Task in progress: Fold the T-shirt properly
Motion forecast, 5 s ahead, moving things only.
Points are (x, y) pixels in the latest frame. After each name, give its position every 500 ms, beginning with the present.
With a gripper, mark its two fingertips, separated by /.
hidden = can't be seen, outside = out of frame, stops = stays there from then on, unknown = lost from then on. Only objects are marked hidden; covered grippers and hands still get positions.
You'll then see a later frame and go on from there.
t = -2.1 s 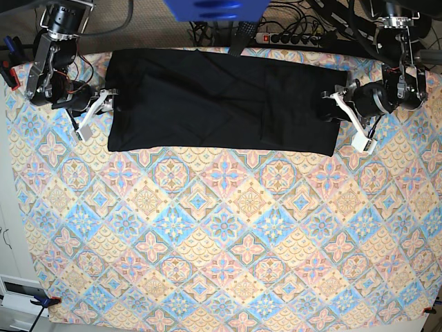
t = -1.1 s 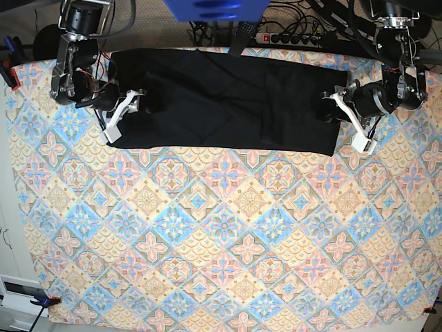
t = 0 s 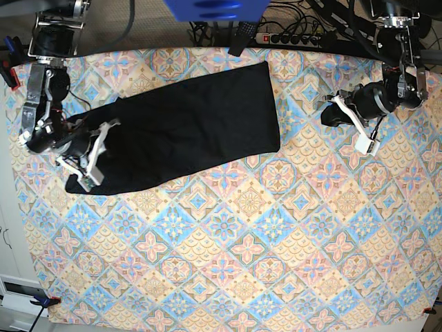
black T-shirt: (181, 129) (213, 124) (228, 123) (232, 123) stops
robot's left gripper: (322, 116)/(322, 116) (306, 109)/(306, 109) (302, 108)/(302, 108) (302, 108)/(301, 107) (301, 103)/(301, 103) (302, 101)/(301, 101) (302, 101)/(301, 101) (296, 109)/(296, 109) (336, 111)/(335, 111) (340, 110)/(339, 110) (340, 110)/(339, 110)
robot's right gripper: (113, 142)/(110, 144) (202, 121)/(200, 124) (247, 118)/(241, 130) (214, 133)/(205, 149) (179, 138)/(169, 150) (201, 131)/(195, 142) (226, 119)/(223, 133) (219, 125)/(215, 138) (246, 89)/(246, 102) (236, 132)/(232, 145) (228, 113)/(227, 121)

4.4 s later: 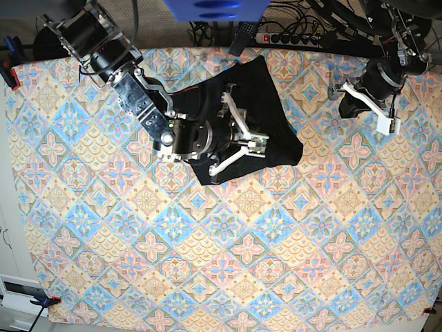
black T-shirt: (234, 124) (234, 124) (234, 123) (235, 122) (235, 121) (234, 121) (234, 120) (221, 125) (217, 126) (215, 127) (217, 130)
robot's left gripper: (340, 110)/(340, 110) (340, 110)/(339, 110) (327, 109)/(327, 109) (269, 90)/(269, 89) (248, 80)/(247, 80) (257, 80)/(256, 80) (272, 100)/(272, 100) (275, 138)/(275, 138) (268, 102)/(267, 102) (264, 93)/(263, 93) (257, 126)/(257, 125)
robot's right gripper: (246, 124)/(243, 137) (221, 122)/(219, 130) (251, 93)/(251, 101) (208, 158)/(204, 165) (218, 167)/(215, 173) (226, 165)/(223, 169) (198, 151)/(196, 155) (164, 144)/(162, 149) (141, 155)/(138, 160) (167, 154)/(165, 158) (156, 137)/(154, 141)

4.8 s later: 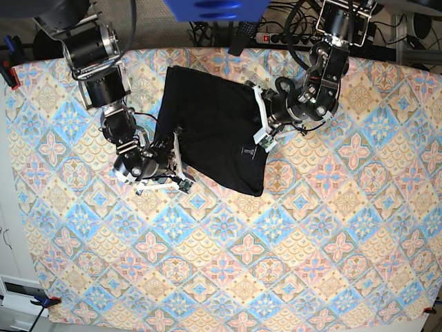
black T-shirt: (214, 127) (220, 133) (227, 139) (227, 139) (227, 139) (227, 139) (196, 150) (139, 169) (114, 176) stops
robot's left gripper: (257, 112)/(256, 111) (264, 153)/(263, 152) (270, 180)/(269, 180) (340, 145)/(339, 145) (347, 128)/(346, 128) (351, 126)/(350, 127) stops
robot's right gripper: (169, 150)/(166, 154) (138, 122)/(136, 126) (145, 115)/(143, 119) (223, 129)/(221, 131) (254, 123)/(253, 125) (254, 119)/(253, 121) (209, 139)/(208, 140) (138, 162)/(137, 163) (118, 176)/(117, 177) (101, 125)/(100, 126) (125, 123)/(124, 124)

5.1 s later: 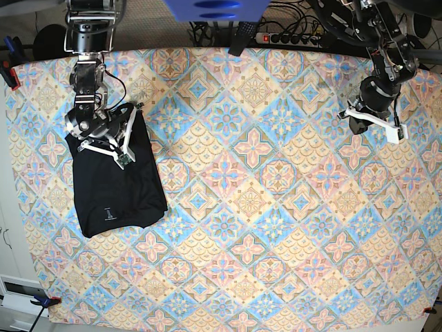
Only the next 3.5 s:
robot's left gripper: (351, 128)/(350, 128) (351, 128)/(350, 128) (351, 128)/(350, 128) (355, 86)/(354, 86) (341, 17)/(340, 17) outside (289, 5)/(289, 4) (278, 9)/(278, 8)
robot's right gripper: (128, 123)/(126, 124) (142, 128)/(141, 129) (135, 146)/(133, 147) (82, 77)/(81, 77) (68, 6)/(67, 7) outside outside outside

